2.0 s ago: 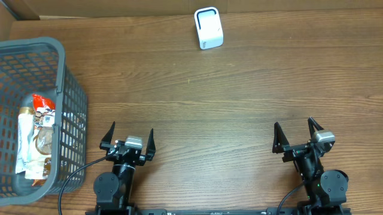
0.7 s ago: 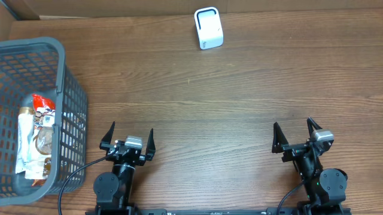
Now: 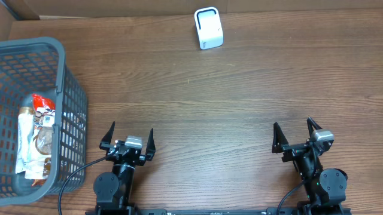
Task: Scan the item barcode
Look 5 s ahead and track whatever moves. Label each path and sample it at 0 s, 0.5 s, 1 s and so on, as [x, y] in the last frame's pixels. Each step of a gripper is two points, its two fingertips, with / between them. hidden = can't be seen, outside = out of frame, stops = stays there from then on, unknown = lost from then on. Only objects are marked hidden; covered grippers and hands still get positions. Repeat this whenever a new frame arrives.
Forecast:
robot's left gripper: [116, 123]/[148, 130] [116, 123]/[148, 130] [116, 123]/[148, 130] [116, 123]/[148, 130] [116, 123]/[148, 130] [118, 123]/[150, 130] [118, 125]/[150, 131] [120, 117]/[153, 125] [128, 88]/[160, 100] [125, 66]/[158, 77] [73, 78]/[108, 68]
robot's right gripper: [276, 124]/[307, 118] [276, 124]/[307, 118] [276, 124]/[307, 118] [276, 124]/[307, 118] [276, 124]/[307, 118] [276, 124]/[306, 118] [275, 126]/[305, 120] [277, 125]/[308, 118] [281, 124]/[315, 111] [270, 108]/[299, 102] [259, 104]/[286, 103]

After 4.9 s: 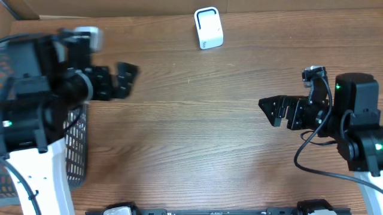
beige and brown food pouch: hidden [41, 143] [41, 143] [41, 143] [41, 143] [41, 141] [42, 136] [42, 134] [42, 134] [28, 112] [50, 69]
robot's left gripper: [95, 70]/[131, 69] [4, 126]/[23, 94] [8, 133]/[27, 106] [25, 134]/[47, 114] [37, 138]/[58, 120] [46, 136]/[63, 119] [52, 124]/[70, 110] [62, 132]/[74, 123] [66, 130]/[70, 126] [20, 90]/[25, 86] [56, 43]/[63, 41]
robot's right gripper: [260, 104]/[287, 102] [259, 107]/[286, 104] [261, 108]/[290, 104] [266, 107]/[296, 104] [267, 119]/[296, 115] stops

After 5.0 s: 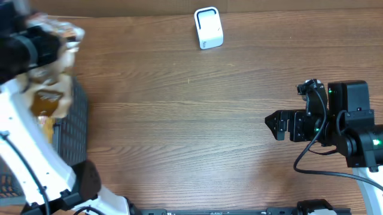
beige and brown food pouch: [50, 69] [122, 80] [194, 91] [204, 103] [214, 116] [219, 125] stops
robot's left gripper: [56, 43]/[63, 41] [147, 60]/[154, 60] [207, 79]/[213, 80] [220, 102]/[229, 103] [209, 101]/[233, 106] [201, 98]/[227, 104] [151, 36]/[183, 38] [32, 46]/[67, 28] [19, 79]/[52, 55] [6, 102]/[37, 77] [22, 122]/[52, 103]
robot's right gripper: [267, 122]/[297, 118] [266, 122]/[296, 119] [263, 121]/[292, 120] [262, 119]/[291, 117] [262, 118]/[291, 117] [262, 118]/[291, 117] [261, 117]/[290, 117] [260, 113]/[288, 114] stops

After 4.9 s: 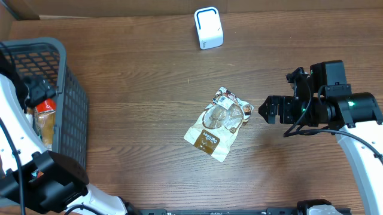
spaghetti pack with orange ends: [45, 138] [45, 138] [45, 138] [45, 138] [46, 138] [48, 138] [49, 136] [56, 126] [59, 113] [61, 99] [63, 85]
robot's left gripper: [19, 116]/[50, 96] [26, 116]/[57, 103] [38, 120]/[66, 110] [38, 120]/[67, 110] [38, 122]/[67, 113] [49, 124]/[56, 123] [52, 126]/[54, 125] [55, 114]/[56, 114] [36, 99]/[36, 98] [6, 81]/[7, 80] [46, 67]/[46, 67]

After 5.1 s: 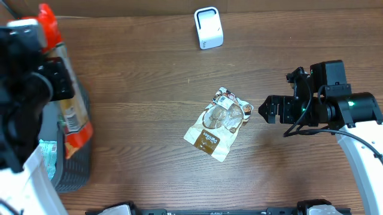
spaghetti pack with orange ends: [63, 82] [152, 88] [178, 106] [179, 125] [180, 129] stops
robot's left gripper: [56, 66]/[56, 66] [153, 71]/[153, 71] [184, 89]/[184, 89] [183, 110]/[184, 110] [177, 108]/[191, 110] [169, 73]/[188, 76] [103, 54]/[128, 51] [31, 75]/[53, 62] [45, 87]/[64, 76] [53, 91]/[71, 81] [53, 90]/[71, 80]

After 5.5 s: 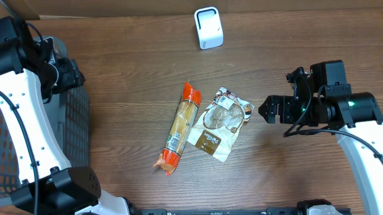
white tube with gold cap: hidden hidden hidden hidden hidden hidden [28, 140] [28, 140] [28, 140] [28, 124] [28, 108]
robot's left gripper: [61, 88]/[82, 79] [36, 78]/[61, 66] [3, 116]/[22, 96] [25, 130]/[45, 115] [21, 136]/[48, 122] [24, 141]/[49, 130] [26, 145]/[52, 135] [19, 144]/[42, 135] [30, 142]/[30, 142] [35, 137]/[35, 137] [24, 113]/[25, 113]

